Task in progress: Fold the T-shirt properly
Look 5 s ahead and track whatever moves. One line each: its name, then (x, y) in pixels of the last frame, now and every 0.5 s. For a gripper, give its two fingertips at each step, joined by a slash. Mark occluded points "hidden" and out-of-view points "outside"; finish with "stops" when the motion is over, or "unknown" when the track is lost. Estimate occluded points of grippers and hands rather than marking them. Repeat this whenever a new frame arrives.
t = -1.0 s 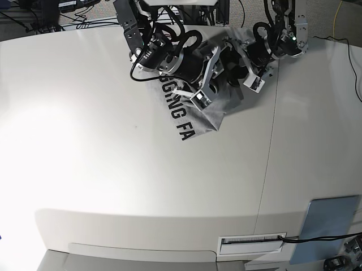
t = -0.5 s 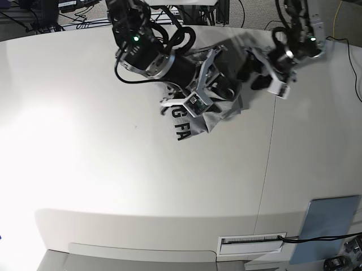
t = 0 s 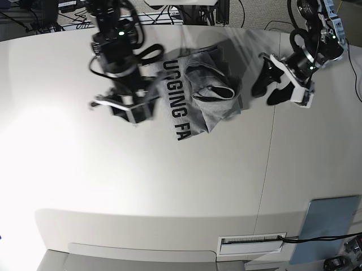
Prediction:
gray T-shirt with black lettering: (199, 90) (199, 90) (204, 90) (208, 90) (208, 90) (208, 90) (217, 106) (214, 107) (212, 109) stops
robot's left gripper: (272, 102)/(258, 95) (212, 105)/(199, 91) (275, 130)/(258, 124) (231, 102)/(223, 96) (209, 57)/(209, 57) (211, 55)/(210, 54) (237, 86)/(237, 86) (244, 108)/(243, 107) (248, 116)/(248, 116) (285, 71)/(285, 71) (286, 1)/(286, 1)
robot's right gripper: (165, 108)/(151, 114) (84, 100)/(71, 102) (80, 99)/(67, 100) (96, 107)/(86, 109) (150, 138)/(150, 138) (180, 157)/(180, 157) (169, 128)/(169, 129) (176, 89)/(176, 90) (157, 81)/(156, 82) (101, 54)/(101, 54) outside

